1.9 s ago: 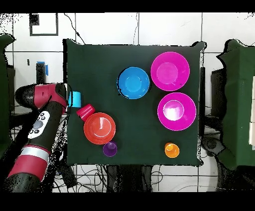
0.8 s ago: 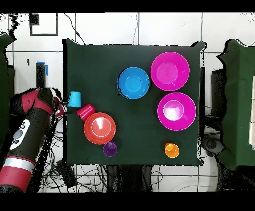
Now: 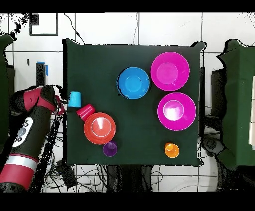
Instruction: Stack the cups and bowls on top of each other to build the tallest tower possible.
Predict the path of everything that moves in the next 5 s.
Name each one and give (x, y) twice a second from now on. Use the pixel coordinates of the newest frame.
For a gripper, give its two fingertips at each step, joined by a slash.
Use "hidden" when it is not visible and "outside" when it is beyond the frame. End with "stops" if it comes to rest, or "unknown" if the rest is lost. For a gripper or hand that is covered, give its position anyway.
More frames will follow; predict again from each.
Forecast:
light blue cup: (75, 99) (79, 97) (83, 94) (85, 92) (88, 90) (89, 90) (86, 91) (85, 93) (85, 94) (84, 91) hidden
gripper: (68, 103)/(71, 109) (73, 93)/(76, 99) (77, 86)/(80, 93) (85, 80)/(88, 87) (87, 75)/(91, 81) (87, 76)/(91, 82) (86, 80)/(89, 86) (84, 85)/(86, 91) (85, 89)/(85, 89) (83, 86)/(83, 86) (83, 74)/(83, 74)

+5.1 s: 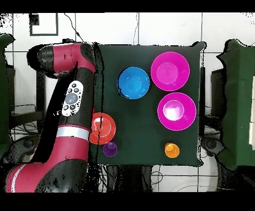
gripper: (84, 66)/(84, 66) (77, 53)/(77, 53) (73, 48)/(73, 48) (83, 45)/(83, 45) (102, 53)/(102, 53) (111, 58)/(111, 58) (115, 64)/(115, 64) (115, 65)/(115, 65) (116, 62)/(116, 62) (121, 62)/(121, 62) (128, 66)/(128, 66)

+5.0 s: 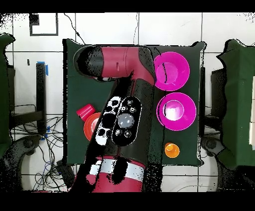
gripper: (126, 65)/(126, 65) (128, 69)/(128, 69) (128, 72)/(128, 72) (129, 75)/(129, 75) (129, 77)/(129, 77) (129, 78)/(129, 78) (128, 77)/(128, 77) stops

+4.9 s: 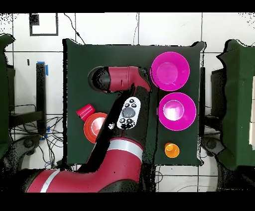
gripper: (127, 77)/(127, 77) (126, 77)/(126, 77) (123, 76)/(130, 79) (123, 76)/(130, 80) (122, 77)/(129, 80) (121, 74)/(128, 78) (117, 72)/(125, 76) (106, 75)/(114, 79) (95, 80)/(102, 84) (97, 83)/(104, 87) (113, 80)/(120, 84)

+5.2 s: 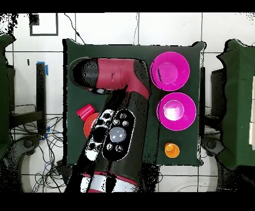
light blue cup: hidden hidden hidden hidden hidden hidden hidden (132, 81) (132, 81) (134, 86) (135, 86)
gripper: (121, 79)/(128, 84) (138, 77)/(146, 83) (146, 79)/(153, 85) (149, 78)/(156, 83) (152, 76)/(160, 81) (156, 79)/(163, 83) (160, 80)/(167, 85) (160, 81)/(167, 86) (157, 86)/(163, 90) (155, 91)/(162, 95) (155, 92)/(162, 96)

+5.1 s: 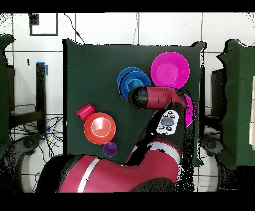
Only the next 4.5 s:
light blue cup: (135, 86) (133, 88) (126, 92) (123, 95) stops
blue bowl: (135, 87) (133, 89) (127, 91) (126, 92) (128, 94) stops
gripper: (155, 92)/(162, 96) (156, 93)/(162, 97) (155, 93)/(161, 97) (153, 90)/(160, 95) (152, 90)/(159, 94) (150, 91)/(157, 95) (152, 91)/(159, 95) (158, 91)/(165, 96) (159, 93)/(165, 97) (157, 97)/(164, 102)

